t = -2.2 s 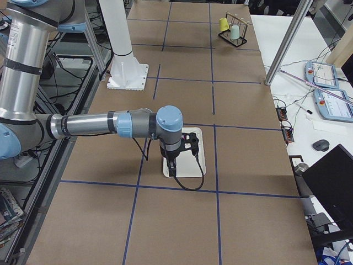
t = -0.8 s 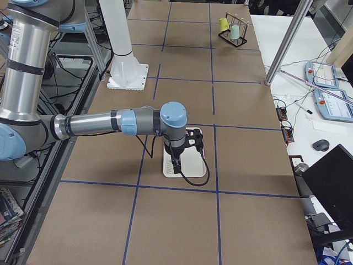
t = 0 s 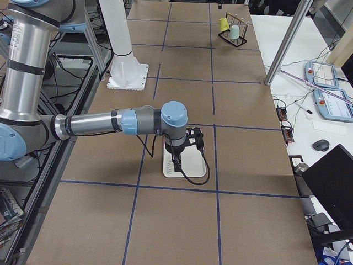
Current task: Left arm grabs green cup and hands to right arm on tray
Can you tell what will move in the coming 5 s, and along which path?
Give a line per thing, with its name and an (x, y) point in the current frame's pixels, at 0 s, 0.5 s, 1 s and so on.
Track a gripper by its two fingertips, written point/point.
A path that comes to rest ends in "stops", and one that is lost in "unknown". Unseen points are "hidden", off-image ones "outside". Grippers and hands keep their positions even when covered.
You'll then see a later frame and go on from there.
pale green cup: (235, 32) (235, 32) (235, 32) (235, 32) (235, 32) (236, 27) (236, 23) (235, 19) (229, 17) (221, 18) (211, 26)
robot's left gripper: (219, 8)/(218, 13) (233, 18)/(232, 23) (236, 25)/(236, 31) (235, 29)/(235, 35) (234, 31)/(233, 38) (233, 33)/(233, 38) (235, 29)/(235, 34) (235, 18)/(235, 21) (228, 13)/(229, 15) (220, 23)/(221, 23) (211, 33)/(213, 31)
robot's right gripper: (174, 151)/(177, 169) (174, 151)/(177, 169) (175, 150)/(179, 168) (175, 151)/(179, 169) (175, 151)/(178, 170) (175, 152)/(178, 170) (175, 152)/(178, 170) (175, 152)/(178, 170) (183, 144)/(186, 162) (192, 123)/(194, 139) (190, 97)/(190, 112)

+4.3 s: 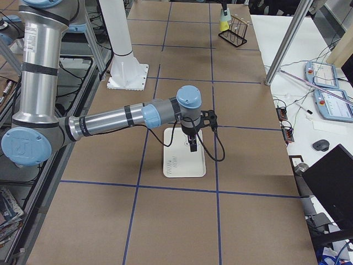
pale green cup: (225, 15) (214, 23) (204, 32) (193, 36) (183, 38) (173, 39) stops
robot's left gripper: (223, 18)/(224, 20) (214, 29)/(216, 29) (204, 37)/(206, 34) (193, 41)/(195, 36) (181, 42)/(182, 35) (172, 44)/(173, 37) stops
robot's right gripper: (190, 131)/(193, 148) (191, 106)/(192, 122) (185, 79)/(185, 94) (176, 57)/(176, 72) (171, 45)/(171, 58) (172, 38)/(172, 51) (176, 34)/(175, 47) (176, 33)/(176, 46) (174, 34)/(173, 46) (173, 35)/(173, 43) (173, 36)/(173, 41)

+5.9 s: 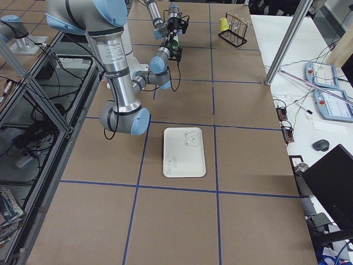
pale green cup: (172, 41) (172, 41) (172, 41) (173, 41) (175, 44) (177, 46) (186, 54) (191, 66) (191, 81) (196, 100) (197, 116)
robot's left gripper: (171, 46)/(174, 38) (171, 47)/(174, 39) (171, 47)/(174, 39) (171, 47)/(174, 39) (174, 47)/(178, 36) (188, 49)/(193, 39) (202, 52)/(207, 48) (206, 42)/(210, 45) (202, 29)/(202, 35) (198, 14)/(195, 19) outside/(188, 5)
robot's right gripper: (173, 36)/(172, 40) (173, 36)/(172, 40) (173, 36)/(172, 39) (173, 38)/(173, 38) (173, 38)/(173, 38) (175, 41)/(175, 41) (185, 51)/(185, 52) (191, 64)/(191, 64) (190, 75)/(190, 75) (195, 93)/(195, 93) (193, 115)/(193, 115)

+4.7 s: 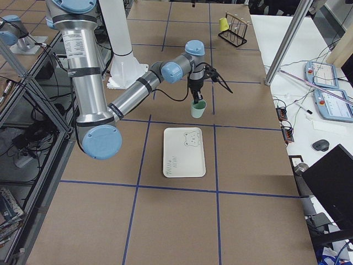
pale green cup: (198, 109) (196, 123) (194, 137) (190, 145) (186, 147) stops
robot's left gripper: (195, 6)/(192, 11) outside/(185, 3) stops
robot's right gripper: (195, 104)/(196, 104) (189, 123)/(189, 123) (191, 135)/(192, 135) (189, 139)/(190, 139) (185, 141)/(186, 141) (184, 138)/(185, 143) (182, 126)/(185, 140) (177, 138)/(182, 153) (165, 152)/(168, 170) stops

